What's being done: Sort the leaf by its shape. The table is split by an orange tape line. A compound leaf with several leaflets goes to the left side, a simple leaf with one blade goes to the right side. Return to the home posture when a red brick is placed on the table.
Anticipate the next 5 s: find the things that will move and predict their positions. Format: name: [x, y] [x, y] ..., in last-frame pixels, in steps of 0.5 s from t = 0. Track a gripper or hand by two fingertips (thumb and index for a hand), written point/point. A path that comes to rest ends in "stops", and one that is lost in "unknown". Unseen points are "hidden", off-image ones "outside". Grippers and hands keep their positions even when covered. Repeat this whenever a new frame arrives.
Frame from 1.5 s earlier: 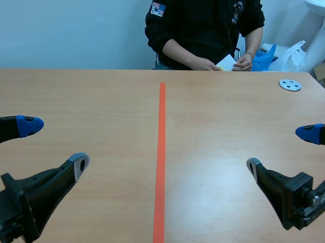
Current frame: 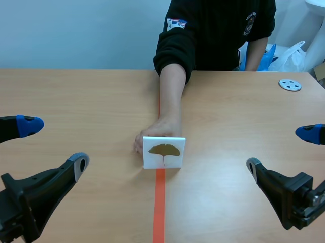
white card with ginkgo leaf: [164, 152] [164, 152] [164, 152] [164, 152] [164, 152] [164, 152] [164, 153] [165, 153] [138, 138] [103, 118] [68, 99]
hand on the left: [152, 149]/[142, 154] [163, 99]/[155, 105] [170, 69]/[164, 75] [172, 70]/[167, 77] [174, 70]/[168, 78] [175, 71]/[170, 78] [175, 71]/[170, 78] [174, 70]/[170, 77] stops
hand on the right: outside outside outside [255, 71]/[262, 75] [263, 73]/[270, 75] [272, 73]/[280, 73] [278, 72]/[288, 71] [279, 71]/[293, 69] outside outside outside
robot's left gripper: [38, 125]/[79, 153] [38, 125]/[79, 153] [39, 131]/[80, 160] [59, 138]/[94, 168] [99, 146]/[127, 172] [144, 133]/[170, 158] [157, 143]/[181, 171] [157, 154]/[171, 170] [159, 152]/[160, 153] [149, 109]/[150, 109] [70, 92]/[71, 93]

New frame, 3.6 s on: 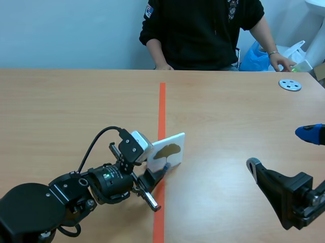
white card with ginkgo leaf: [166, 153] [131, 134] [96, 114] [61, 95] [58, 108] [55, 120] [53, 128] stops
white card with maple leaf: [302, 68] hidden hidden hidden hidden hidden hidden hidden [201, 37] [189, 72] [174, 115]
hand on the left: [174, 70]/[170, 77] [173, 70]/[169, 77] [173, 70]/[169, 77] [172, 70]/[169, 77] outside outside outside outside [199, 42]/[206, 47] [192, 51]/[195, 56] [185, 61]/[181, 69]
robot's left gripper: [159, 155]/[166, 162] [159, 149]/[159, 150] [135, 98]/[135, 98] [58, 98]/[59, 98] [49, 118]/[50, 118] [46, 128]/[51, 128] [25, 111]/[61, 107] [37, 77]/[76, 82] [50, 105]/[94, 119] [64, 140]/[113, 165] [65, 139]/[113, 164]
robot's right gripper: [252, 165]/[297, 137] [252, 165]/[297, 137] [252, 165]/[297, 137] [252, 165]/[297, 137] [252, 165]/[297, 137] [252, 165]/[297, 137] [252, 165]/[297, 137] [252, 165]/[297, 137] [252, 164]/[297, 136] [257, 159]/[301, 133] [257, 159]/[301, 133]

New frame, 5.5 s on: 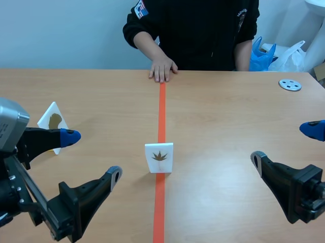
white card with maple leaf: [159, 158] [159, 158] [160, 158] [160, 158] [160, 158] [159, 155] [156, 148] [152, 142] [127, 141] [95, 142] [64, 142]
hand on the left: [177, 72]/[167, 81] [171, 70]/[165, 77] [169, 69]/[164, 76] [170, 69]/[165, 76] [170, 69]/[165, 76] [170, 69]/[166, 76] [170, 70]/[166, 76] [171, 70]/[166, 76] [174, 70]/[170, 77] [178, 71]/[175, 77] [182, 71]/[179, 77]
hand on the right: outside [281, 61]/[287, 58] outside outside outside outside outside [264, 73]/[277, 72] [253, 73]/[263, 74] [238, 73]/[245, 76] [224, 72]/[227, 78]
robot's left gripper: [77, 137]/[114, 166] [98, 150]/[126, 176] [132, 146]/[157, 174] [144, 146]/[166, 175] [162, 152]/[185, 184] [163, 160]/[172, 172] [163, 162]/[163, 162] [158, 144]/[159, 144] [119, 127]/[119, 127] [74, 131]/[75, 131] [57, 141]/[58, 141]

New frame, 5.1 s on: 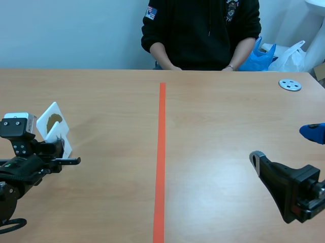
narrow white card with slender leaf: hidden hidden hidden [200, 69] [174, 49] [155, 122] [157, 131] [159, 141] [159, 144] stops
hand on the left: [183, 71]/[180, 77] outside outside [188, 67]/[186, 72] [179, 57]/[177, 63] [170, 121]/[152, 133] [169, 99]/[157, 109] [169, 77]/[162, 85] [167, 69]/[161, 76] stops
robot's left gripper: [56, 141]/[57, 141] [53, 141]/[62, 140] [53, 114]/[63, 114] [32, 60]/[82, 68] [67, 130]/[112, 147] [68, 141]/[112, 160] [67, 138]/[112, 157] [69, 135]/[113, 158] [82, 143]/[119, 163] [96, 148]/[128, 166] [121, 143]/[151, 166]
robot's right gripper: [255, 159]/[300, 135] [255, 159]/[300, 135] [255, 158]/[300, 134] [255, 158]/[300, 134] [252, 158]/[296, 135] [268, 154]/[313, 130] stops

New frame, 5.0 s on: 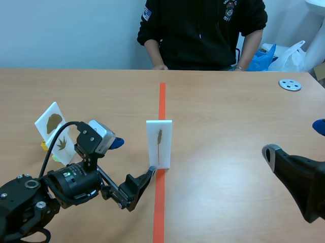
narrow white card with slender leaf: [159, 144] [159, 144] [159, 144] [160, 143] [164, 137] [157, 128] [108, 130] [70, 140] [60, 152] [54, 153] [55, 153]
hand on the left: [168, 69]/[163, 76] [168, 69]/[163, 76] [168, 69]/[163, 76] [168, 69]/[163, 76] [169, 70]/[164, 76] [171, 70]/[165, 76] [172, 72]/[167, 79] [172, 73]/[167, 80] [173, 73]/[169, 80] outside outside
hand on the right: outside outside outside outside outside [250, 73]/[257, 74] [270, 64]/[279, 66] [280, 72]/[296, 71] [262, 69]/[273, 71] [224, 71]/[227, 76] outside
robot's left gripper: [121, 143]/[151, 166] [141, 135]/[167, 161] [152, 142]/[176, 169] [159, 146]/[165, 153] [162, 147]/[162, 147] [160, 133]/[161, 133] [113, 133]/[114, 134] [74, 142]/[75, 142] [63, 156]/[63, 156] [52, 154]/[61, 153] [34, 138]/[54, 136]
robot's right gripper: [268, 153]/[313, 130] [268, 153]/[313, 130] [268, 153]/[314, 130] [268, 153]/[314, 130] [268, 153]/[314, 130] [268, 153]/[314, 130] [268, 146]/[314, 124] stops

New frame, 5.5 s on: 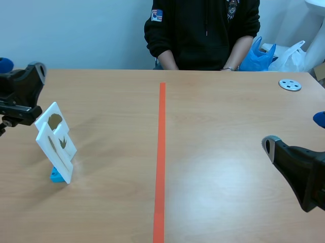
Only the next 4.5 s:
white card with branching fern-like leaf: hidden hidden hidden [156, 112] [158, 137] [159, 150] stops
hand on the left: outside outside outside [163, 120]/[142, 129] [175, 150]/[138, 154] [185, 119]/[141, 130] [169, 70]/[164, 77] stops
hand on the right: outside [232, 73]/[235, 78] outside outside outside outside outside [267, 63]/[270, 68] [258, 68]/[263, 72] [250, 73]/[256, 75]
robot's left gripper: [6, 63]/[33, 65] [54, 100]/[98, 121] [61, 135]/[104, 156] [61, 129]/[104, 147] stops
robot's right gripper: [268, 144]/[314, 122] [268, 144]/[314, 122] [265, 148]/[309, 124] [265, 148]/[309, 124] [265, 149]/[309, 124] [265, 154]/[309, 128] [247, 151]/[285, 127] [203, 171]/[232, 144] [158, 175]/[185, 145] [148, 176]/[167, 153]

